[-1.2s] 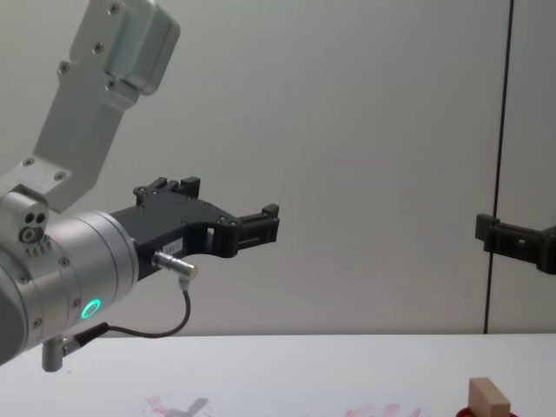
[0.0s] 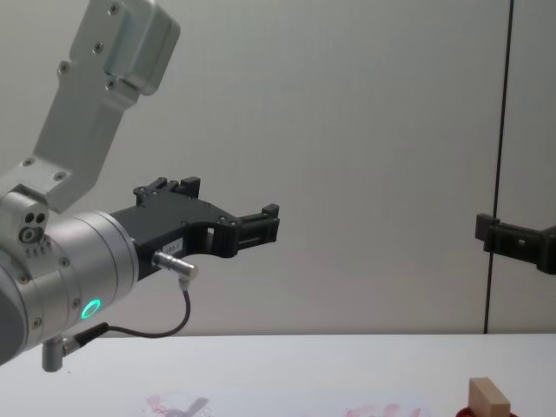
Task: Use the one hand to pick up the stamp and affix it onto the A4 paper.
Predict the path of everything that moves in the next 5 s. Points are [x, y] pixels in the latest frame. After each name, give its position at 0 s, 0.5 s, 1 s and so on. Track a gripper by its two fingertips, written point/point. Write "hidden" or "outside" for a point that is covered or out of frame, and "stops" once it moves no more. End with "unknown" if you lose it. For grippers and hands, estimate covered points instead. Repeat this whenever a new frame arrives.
wooden block stamp: [489, 405] [489, 405] [489, 405] [489, 405] [489, 405] [489, 405] [489, 405] [477, 395] [453, 375] [391, 335] [313, 361]
robot's right gripper: [473, 230]/[550, 217] [477, 239]/[554, 225] [500, 297]/outside [499, 361]/outside [470, 405]/[547, 385] [443, 414]/[515, 393] [441, 413]/[488, 398] [454, 409]/[470, 404] [433, 376]/[449, 370] [367, 330]/[383, 324] [289, 368]/[304, 361]

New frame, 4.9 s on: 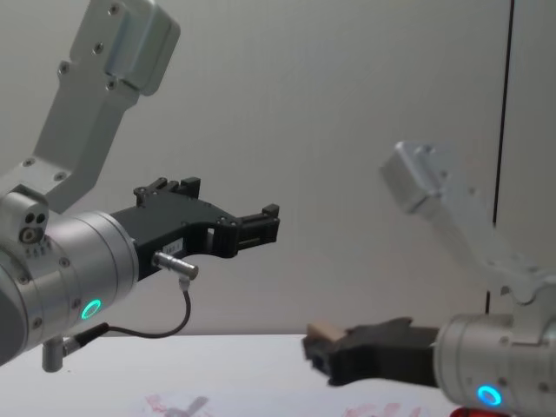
wooden block stamp: [326, 347] hidden hidden [296, 337] [346, 334] [417, 341] [452, 366] [470, 390] [481, 408] stops
robot's right gripper: [302, 353]/[317, 347] outside outside [264, 405]/[279, 398] [311, 319]/[326, 315] [398, 350]/[413, 345] [430, 371]/[444, 365] [454, 405]/[468, 399] outside/[480, 410] outside/[495, 407] [434, 409]/[495, 382]

